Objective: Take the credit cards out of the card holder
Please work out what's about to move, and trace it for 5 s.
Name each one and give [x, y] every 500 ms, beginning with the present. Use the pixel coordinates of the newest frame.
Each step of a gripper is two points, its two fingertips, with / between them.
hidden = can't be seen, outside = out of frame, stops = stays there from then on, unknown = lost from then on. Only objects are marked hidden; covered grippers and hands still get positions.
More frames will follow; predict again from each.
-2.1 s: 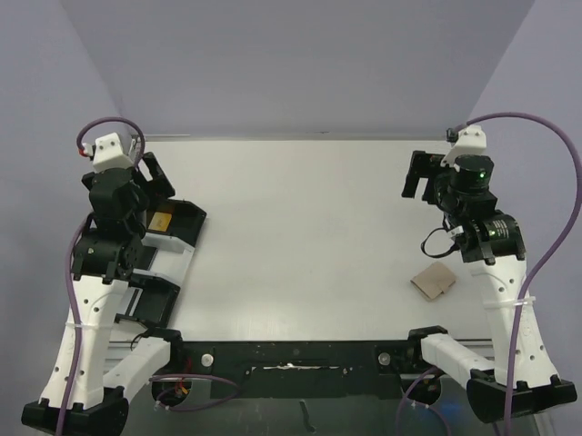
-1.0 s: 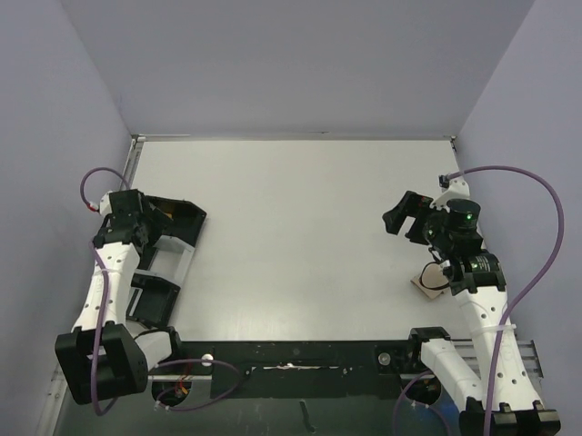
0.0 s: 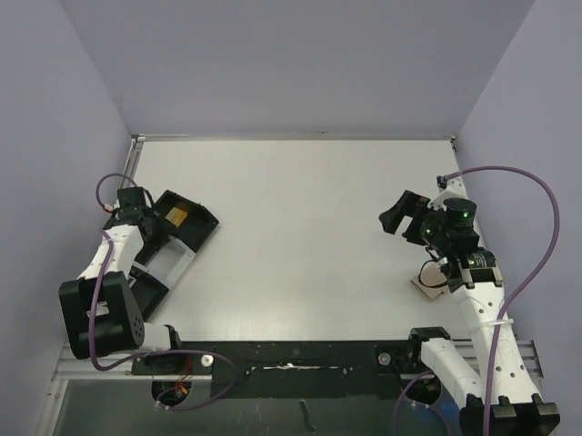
black and white three-compartment tray: [161, 255] [189, 239] [230, 221] [258, 211] [275, 207] stops
beige card holder: [434, 281] [434, 281] [434, 281] [434, 281] [434, 281] [420, 277] [394, 271] [341, 278] [336, 279] [335, 279] [336, 269]
robot's left gripper: [171, 238]/[175, 232] [200, 225]/[204, 220] [245, 209]/[249, 205] [286, 200]/[291, 197] [295, 203]/[307, 196] [277, 191]/[297, 185] [245, 218]/[264, 212] [241, 234]/[259, 229] [246, 247]/[263, 241] stops
robot's right gripper: [382, 216]/[409, 225] [393, 227]/[422, 240] [413, 237]/[441, 257] [430, 246]/[455, 270] [447, 251]/[469, 277] [439, 252]/[461, 276] [383, 251]/[408, 263] [322, 257]/[352, 257] [345, 275]/[367, 284] [341, 275]/[350, 280] [339, 270]/[341, 271]

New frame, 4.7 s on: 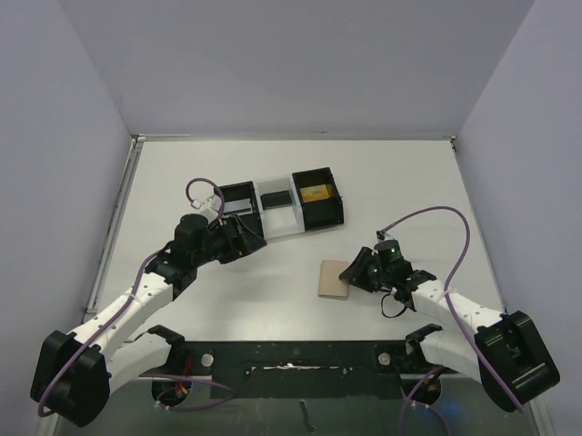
beige card holder: [334, 279] [336, 264] [332, 269] [321, 276] [317, 278] [317, 278] [317, 278] [313, 278] stops
robot's left gripper: [249, 248]/[265, 242] [248, 250]/[264, 243] [225, 249]/[243, 238] [204, 253]/[220, 236] [267, 262]/[285, 257] [290, 275]/[303, 274] [296, 284]/[303, 283] [298, 283]/[301, 283] [294, 280]/[300, 279] [300, 269]/[312, 270] [294, 275]/[308, 277]
robot's right gripper: [341, 277]/[345, 279] [342, 260]/[344, 261] [334, 264]/[335, 263] [289, 274]/[302, 270] [333, 259]/[349, 264] [323, 269]/[334, 274] [320, 271]/[327, 275] [318, 273]/[322, 275] stops

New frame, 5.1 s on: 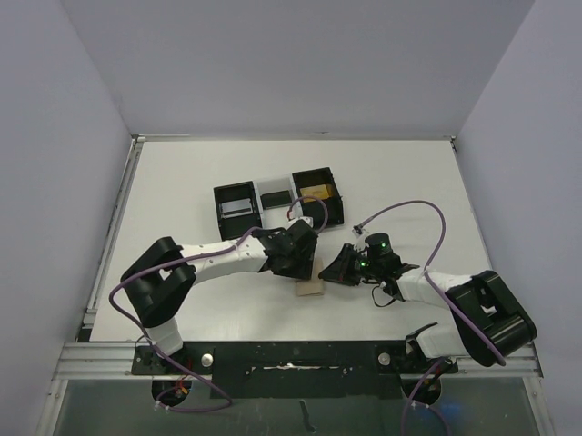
robot's left gripper: [294, 274]/[308, 276] [295, 273]/[307, 275] [287, 270]/[297, 271] [297, 273]/[310, 275] [301, 273]/[308, 274] [291, 271]/[296, 271] [283, 272]/[296, 273] [287, 272]/[303, 273] [282, 270]/[306, 271] [279, 275]/[298, 276] [275, 263]/[295, 263]

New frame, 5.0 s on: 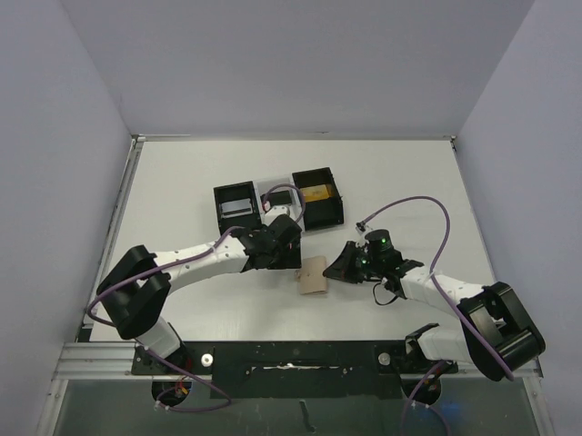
beige card holder: [313, 275] [313, 274] [313, 273] [313, 273] [305, 272] [298, 272] [290, 271] stops
robot's left gripper: [277, 263]/[297, 263] [291, 271]/[307, 273] [292, 273]/[293, 273] [297, 266]/[297, 266] [314, 258]/[314, 258] [292, 261]/[292, 261] [262, 270]/[262, 270] [266, 286]/[266, 286] stops
robot's right gripper: [324, 274]/[324, 274] [323, 271]/[324, 271] [324, 271]/[325, 272] [322, 266]/[332, 270] [325, 267]/[337, 273] [327, 261]/[339, 267] [315, 266]/[324, 271] [302, 262]/[310, 265] [302, 268]/[311, 270] [301, 269]/[303, 270] [300, 268]/[304, 268]

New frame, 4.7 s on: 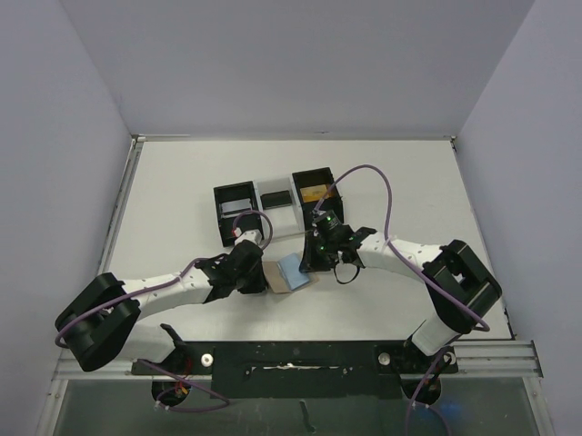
beige card holder: [290, 273] [292, 274] [298, 277] [308, 282] stops
robot's left gripper: [268, 286]/[268, 286] [268, 283]/[268, 283] [275, 284]/[275, 284] [281, 287]/[281, 287] [265, 280]/[281, 277] [268, 285]/[281, 281] [272, 283]/[277, 282] [275, 282]/[277, 282] stops
robot's right gripper: [300, 270]/[303, 270] [302, 269]/[302, 269] [319, 279]/[319, 279] [307, 267]/[313, 268] [293, 282]/[297, 283] [293, 282]/[297, 282] [312, 267]/[320, 269] [316, 277]/[325, 278] [315, 278]/[318, 279] [295, 272]/[299, 272] [299, 262]/[309, 264]

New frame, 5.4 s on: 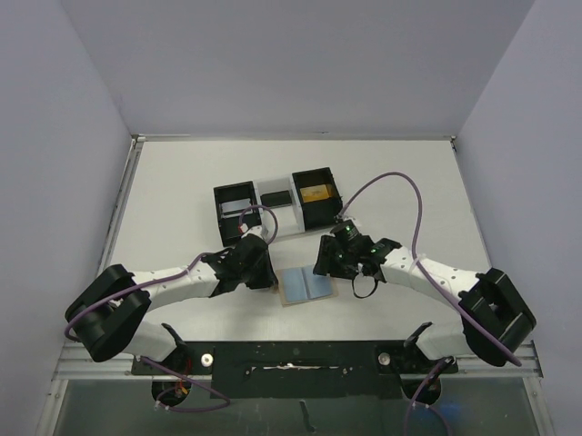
robot's right gripper: [315, 272]/[328, 274] [312, 278]/[320, 279] [299, 276]/[303, 276] [288, 269]/[296, 270] [312, 277]/[324, 278] [310, 280]/[320, 280] [305, 275]/[311, 276] [303, 278]/[317, 278] [296, 280]/[313, 277] stops

